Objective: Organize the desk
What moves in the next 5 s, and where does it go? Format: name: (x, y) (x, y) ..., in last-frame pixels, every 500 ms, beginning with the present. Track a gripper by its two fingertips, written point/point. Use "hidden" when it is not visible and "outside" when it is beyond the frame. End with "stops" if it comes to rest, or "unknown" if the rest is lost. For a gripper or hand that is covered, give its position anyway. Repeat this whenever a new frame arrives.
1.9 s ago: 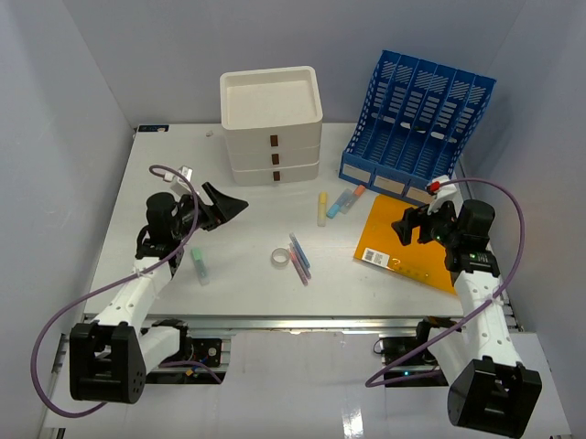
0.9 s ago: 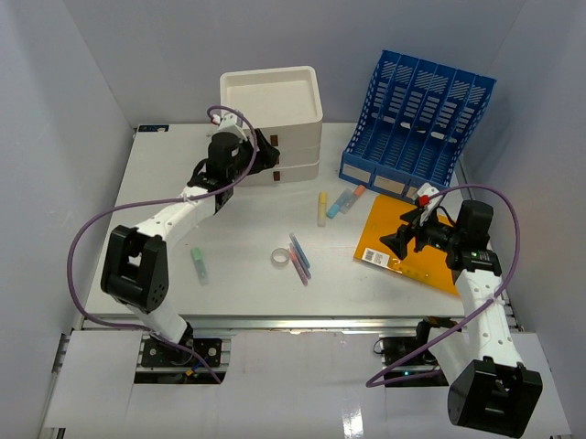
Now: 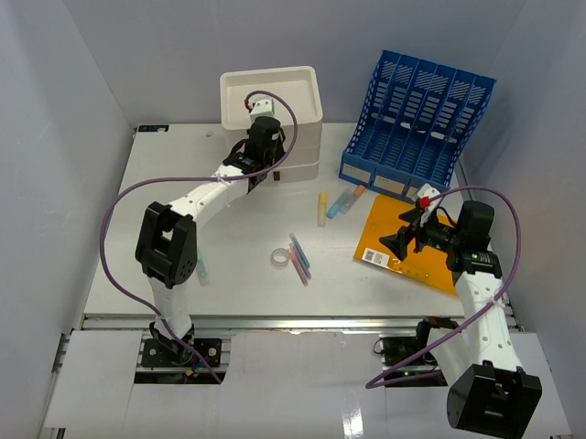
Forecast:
first white drawer with brown handle: (273, 130) (273, 138) (272, 150) stops
blue pen: (299, 251) (299, 251) (299, 251) (299, 251) (299, 251) (299, 251) (299, 251) (299, 251) (302, 249) (308, 246) (294, 209)
robot's left gripper: (273, 143)/(276, 142) (272, 167)/(272, 167) (265, 177)/(283, 175) (254, 197)/(280, 199) (221, 242)/(244, 238) (221, 253)/(243, 246) (220, 255)/(242, 248) (221, 255)/(242, 248) (222, 255)/(243, 249) (226, 262)/(247, 254) (234, 278)/(253, 268)
robot's right gripper: (379, 237)/(398, 216) (379, 238)/(397, 216) (373, 251)/(386, 225) (325, 277)/(328, 248) (297, 247)/(308, 235) (299, 249)/(308, 241) (298, 251)/(307, 242) (297, 252)/(306, 244) (300, 252)/(308, 244) (307, 246)/(309, 244) (300, 226)/(301, 224)

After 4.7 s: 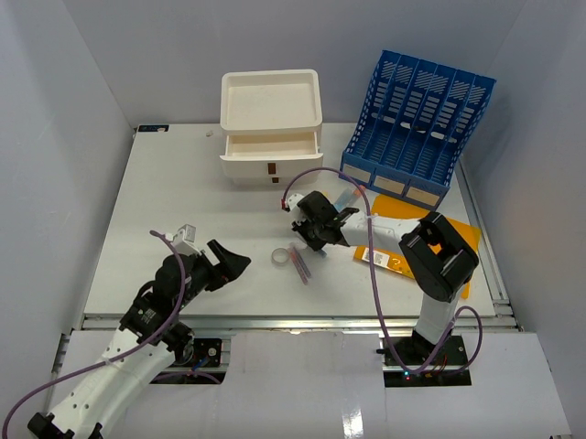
blue pen: (310, 244) (280, 178) hidden (290, 151) hidden hidden hidden hidden hidden hidden hidden
pink pen: (298, 267) (298, 267) (298, 267) (298, 267) (298, 267) (298, 267) (298, 267) (296, 267) (293, 267) (294, 260) (292, 218)
robot's left gripper: (229, 268)/(249, 259) (237, 281)/(256, 271) (242, 285)/(259, 274) (245, 287)/(262, 276) (258, 295)/(276, 284) (288, 280)/(304, 272) (289, 275)/(304, 268) (288, 276)/(299, 272) (292, 275)/(296, 274) (292, 272)/(294, 272) (292, 199)/(294, 198)
robot's right gripper: (310, 243)/(311, 241) (282, 173)/(283, 171) (282, 139)/(283, 137) (287, 144)/(292, 128) (317, 170)/(321, 151) (353, 240)/(356, 224) (363, 234)/(366, 217) (367, 232)/(369, 216) stops

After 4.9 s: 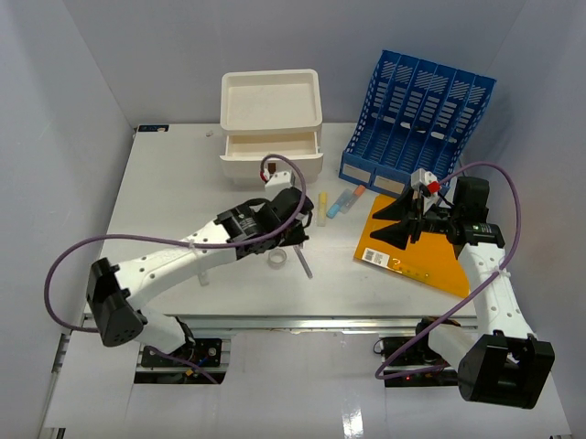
pink pen: (297, 231) (272, 165) (263, 143) (264, 151) (269, 157) (269, 157) (269, 157) (269, 157) hidden hidden hidden
robot's left gripper: (298, 231)/(300, 231) (264, 140)/(265, 139) (270, 143)/(271, 141) (270, 153)/(272, 135) (268, 149)/(276, 127) (212, 203)/(236, 201) (208, 231)/(233, 232) (210, 232)/(235, 233) (217, 235)/(242, 237) stops
robot's right gripper: (369, 232)/(372, 215) (370, 232)/(373, 215) (371, 232)/(374, 215) (371, 232)/(374, 215) (355, 244)/(359, 224) (302, 263)/(315, 242) (298, 267)/(308, 255) (304, 259)/(305, 258) (295, 185)/(295, 183) (278, 145)/(278, 143) (281, 153)/(283, 135)

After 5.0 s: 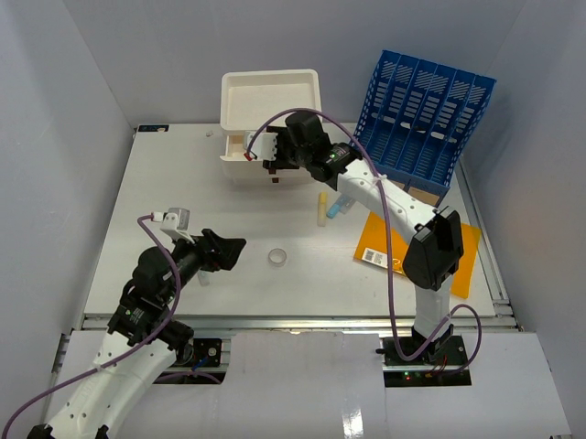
first white drawer with brown handle: (272, 154) (272, 154) (272, 154) (272, 154) (272, 154) (276, 139) (275, 127) stops
blue pen: hidden (297, 151) (288, 153) (288, 153) (288, 153) (290, 138) hidden hidden hidden hidden hidden
purple pen: hidden (282, 153) (281, 153) (281, 153) (281, 153) (280, 139) hidden hidden hidden hidden hidden
robot's left gripper: (220, 237)/(244, 239) (231, 239)/(253, 237) (250, 232)/(266, 222) (263, 211)/(265, 207) (265, 177)/(266, 175) (270, 166)/(273, 157) (263, 154)/(268, 141) (257, 153)/(265, 134) (256, 151)/(266, 129) (257, 153)/(268, 134) (259, 161)/(280, 159)
robot's right gripper: (281, 153)/(283, 135) (306, 155)/(312, 133) (342, 237)/(343, 222) (355, 227)/(357, 215) (357, 226)/(360, 213) (359, 224)/(363, 211) (361, 223)/(365, 210) stops

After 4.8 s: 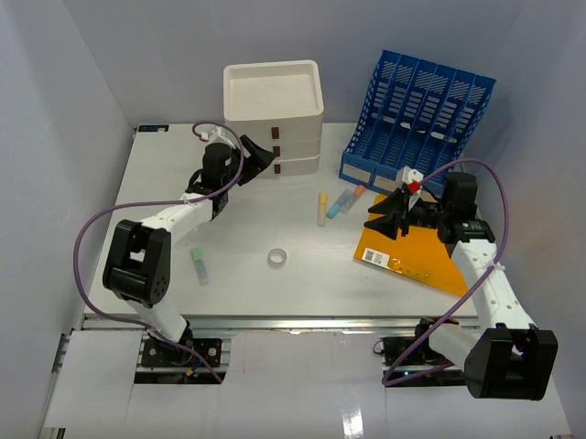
second white drawer with brown handle: (276, 142) (276, 142) (276, 142) (276, 142) (276, 144) (275, 152) (275, 165) stops
robot's left gripper: (256, 166)/(273, 155) (266, 158)/(286, 158) (273, 148)/(289, 146) (264, 151)/(282, 148) (274, 154)/(279, 153) (275, 165)/(276, 165) (277, 185)/(278, 185) (269, 188)/(291, 186) (233, 205)/(259, 212) (185, 217)/(216, 221) (185, 219)/(217, 222)
robot's right gripper: (364, 223)/(367, 210) (366, 221)/(371, 208) (367, 221)/(371, 208) (367, 221)/(371, 208) (368, 220)/(372, 208) (368, 220)/(372, 208) (368, 221)/(373, 207) (366, 231)/(370, 216) (311, 267)/(311, 249) (275, 256)/(281, 243) (281, 253)/(283, 251)

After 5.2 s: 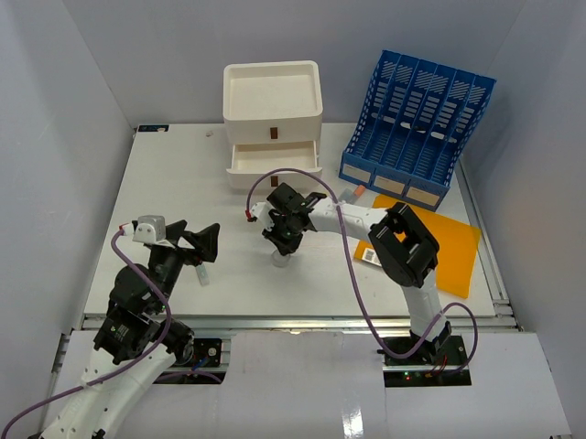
second white drawer with brown handle: (275, 165) (275, 165) (275, 165) (275, 165) (275, 165) (275, 165) (274, 157) (274, 145) (274, 134) stops
clear tape roll: (281, 259) (282, 159) hidden hidden hidden hidden hidden hidden hidden hidden hidden
robot's left gripper: (186, 219)/(217, 222) (186, 219)/(218, 222) (188, 219)/(219, 223) (190, 219)/(221, 223) (190, 219)/(221, 223) (191, 219)/(222, 223) (192, 219)/(223, 223) (192, 219)/(223, 223) (194, 219)/(225, 223) (249, 221)/(270, 221) (274, 189)/(290, 187)
robot's right gripper: (282, 253)/(282, 252) (284, 147)/(285, 145) (300, 139)/(301, 137) (289, 152)/(303, 135) (280, 196)/(278, 191) (282, 208)/(281, 204) (280, 194)/(280, 178) (274, 185)/(274, 166) (280, 170)/(285, 148) (309, 211)/(309, 187) (358, 218)/(362, 199)

